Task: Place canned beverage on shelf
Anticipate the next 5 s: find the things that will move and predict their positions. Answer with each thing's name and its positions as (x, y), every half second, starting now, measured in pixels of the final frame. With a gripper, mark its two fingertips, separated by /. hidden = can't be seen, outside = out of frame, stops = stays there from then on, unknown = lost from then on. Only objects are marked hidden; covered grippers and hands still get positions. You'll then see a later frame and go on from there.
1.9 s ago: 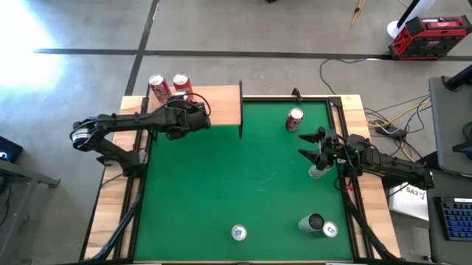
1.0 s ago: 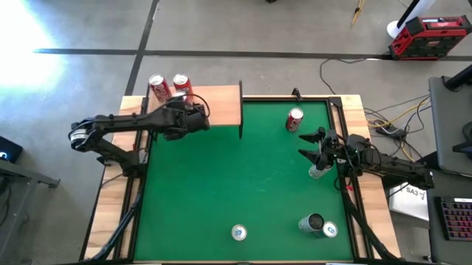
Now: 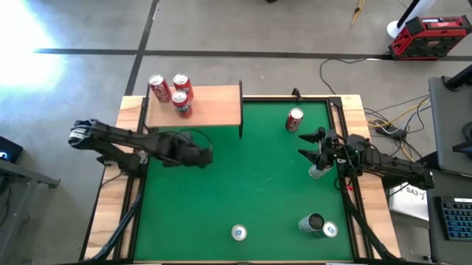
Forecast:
robot's left gripper: (191, 158)/(208, 157) (208, 176)/(224, 177) (225, 204)/(239, 204) (231, 225)/(243, 225) (235, 232)/(244, 233) (232, 233)/(245, 235) (229, 235)/(250, 239) (229, 237)/(249, 240) (234, 236)/(246, 237) (226, 224)/(238, 227) (227, 204)/(233, 216)

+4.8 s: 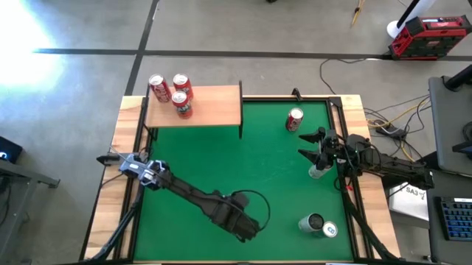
robot's left gripper: (227, 211)/(235, 220) (232, 200)/(234, 212) (237, 192)/(234, 204) (243, 189)/(237, 199) (242, 196)/(231, 203) (236, 199)/(225, 203) (237, 194)/(225, 196) (239, 196)/(228, 196) stops

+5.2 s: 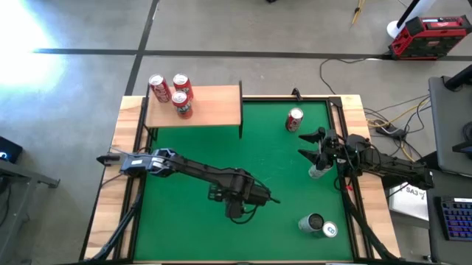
robot's left gripper: (241, 199)/(225, 198) (245, 192)/(229, 204) (237, 190)/(236, 211) (232, 183)/(250, 195) (227, 191)/(247, 192) (225, 201)/(246, 199) (226, 204)/(246, 201) (227, 199)/(246, 197) (225, 200)/(245, 199) (230, 200)/(242, 200) (232, 198)/(242, 198)

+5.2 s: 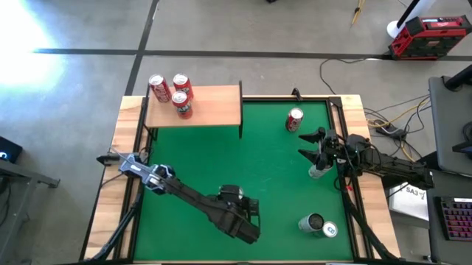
slim blue and silver can: (236, 196) (239, 160) (220, 121) (211, 107) (208, 97) (205, 92) (205, 89) stops
robot's left gripper: (233, 195)/(243, 196) (235, 156)/(245, 159) (212, 118)/(225, 121) (205, 105)/(218, 105) (204, 95)/(216, 94) (201, 92)/(212, 90) (201, 89)/(212, 86) stops

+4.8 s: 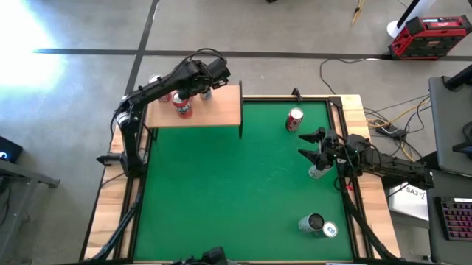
robot's left gripper: (199, 87)/(210, 84) (198, 88)/(209, 85) (198, 89)/(211, 85) (198, 90)/(212, 86) (207, 98)/(222, 97) (229, 119)/(243, 122) (239, 122)/(253, 129) (250, 121)/(261, 131) (217, 125)/(226, 134) (194, 128)/(201, 137) (185, 131)/(191, 140)

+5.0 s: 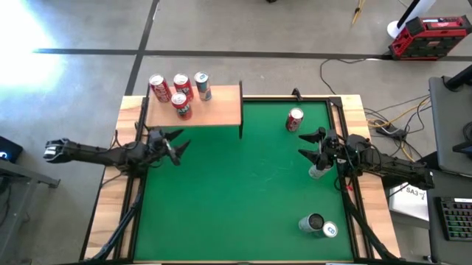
robot's left gripper: (185, 131)/(191, 140) (180, 128)/(186, 138) (180, 128)/(186, 137) (182, 129)/(188, 139) (183, 130)/(190, 140) (184, 131)/(190, 141) (184, 131)/(191, 141) (178, 126)/(184, 136) stops
robot's right gripper: (300, 151)/(299, 137) (300, 151)/(299, 137) (300, 152)/(299, 138) (301, 148)/(301, 133) (307, 124)/(314, 117) (291, 119)/(304, 112) (285, 118)/(298, 108) (287, 124)/(302, 118) (292, 124)/(309, 120) (287, 123)/(304, 119) (286, 118)/(304, 114)

